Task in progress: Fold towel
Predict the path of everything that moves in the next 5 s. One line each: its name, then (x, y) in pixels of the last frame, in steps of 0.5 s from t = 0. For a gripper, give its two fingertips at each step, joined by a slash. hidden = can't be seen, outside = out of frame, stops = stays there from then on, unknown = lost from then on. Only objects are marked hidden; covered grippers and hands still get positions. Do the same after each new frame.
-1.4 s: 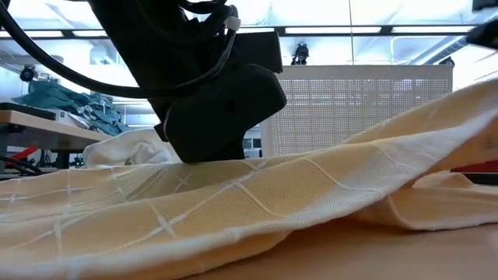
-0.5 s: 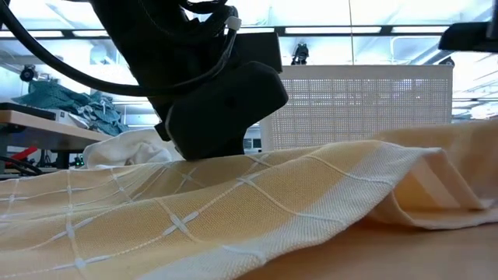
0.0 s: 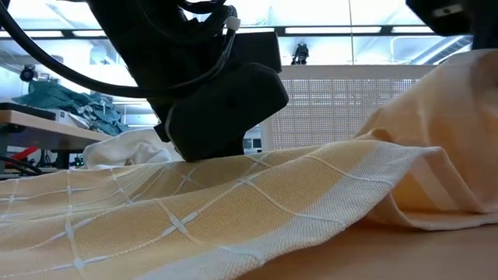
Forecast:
yellow checked towel: (263, 193) (260, 195) (258, 197) (255, 199) (257, 199) (257, 201) (257, 200) (257, 201) (244, 202) (238, 200) (237, 199)
robot's left gripper: (241, 212)/(241, 212) (241, 211)/(241, 211) (243, 211)/(243, 211) (243, 211)/(243, 211) (244, 210)/(244, 210) (245, 210)/(245, 210) (241, 214)/(241, 214) (241, 214)/(241, 214) (240, 211)/(240, 211) (202, 120)/(202, 120) (83, 186)/(82, 186)
robot's right gripper: (492, 104)/(463, 101) (484, 69)/(432, 79) (452, 132)/(413, 144) (461, 125)/(440, 135) (445, 160)/(443, 175) (431, 177)/(428, 189) (461, 137)/(461, 137) outside outside outside/(477, 100) (421, 152)/(418, 150)

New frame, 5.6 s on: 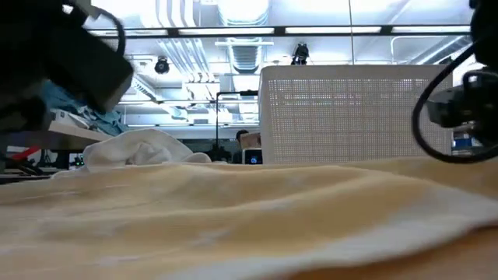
yellow checked towel: (245, 215) (249, 210) (249, 210) (249, 210) (249, 210) (249, 212) (249, 215) (249, 215) (249, 214) (249, 213) (255, 187)

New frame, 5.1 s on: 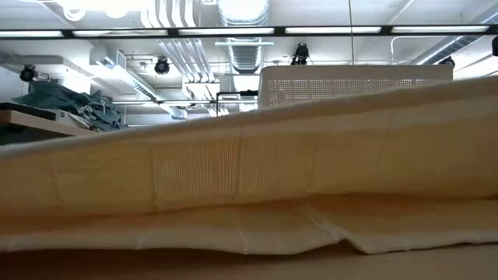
yellow checked towel: (257, 180) (255, 207) (255, 207) (260, 203) (263, 195) (259, 177) (261, 174) (261, 171) (257, 165) (251, 144) (249, 142)
robot's right gripper: outside outside outside outside outside outside outside outside outside outside (474, 42)/(474, 42)

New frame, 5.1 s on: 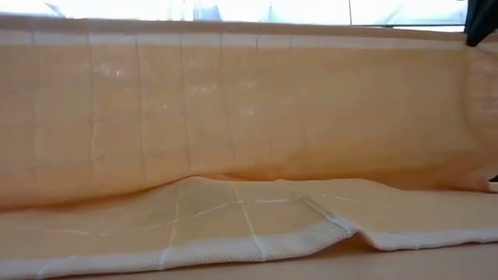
yellow checked towel: (249, 143) (247, 140) (247, 143) (241, 149) (242, 154) (244, 155) (247, 152) (249, 147) (248, 155) (248, 184) (249, 212)
robot's right gripper: (472, 41)/(472, 41) (430, 28)/(430, 28) (418, 35)/(418, 35) (432, 56)/(432, 56) (442, 61)/(442, 61) (468, 57)/(468, 57) outside outside outside outside outside

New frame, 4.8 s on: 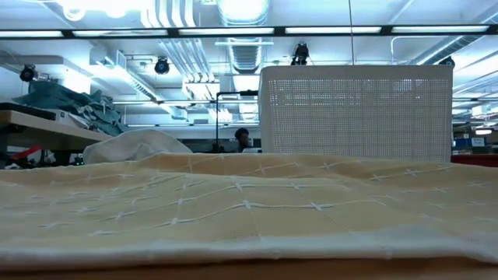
yellow checked towel: (249, 212) (249, 212) (249, 212) (249, 212) (249, 212) (249, 212) (249, 212) (250, 213) (251, 213) (247, 207) (243, 201)
robot's left gripper: outside outside outside outside outside outside outside outside outside (14, 176)/(15, 176) (49, 129)/(49, 129)

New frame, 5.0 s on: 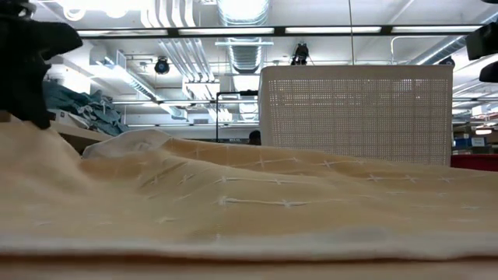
yellow checked towel: (243, 201) (249, 202) (247, 203) (247, 203) (251, 205) (251, 204) (253, 204) (253, 203) (251, 204) (249, 208) (246, 212)
robot's left gripper: (49, 129)/(49, 129) (31, 165)/(31, 165) outside (63, 150)/(64, 149) (44, 210)/(44, 210) (50, 203)/(50, 203) (50, 203)/(51, 203) (50, 203)/(50, 203) (50, 203)/(51, 203) outside outside

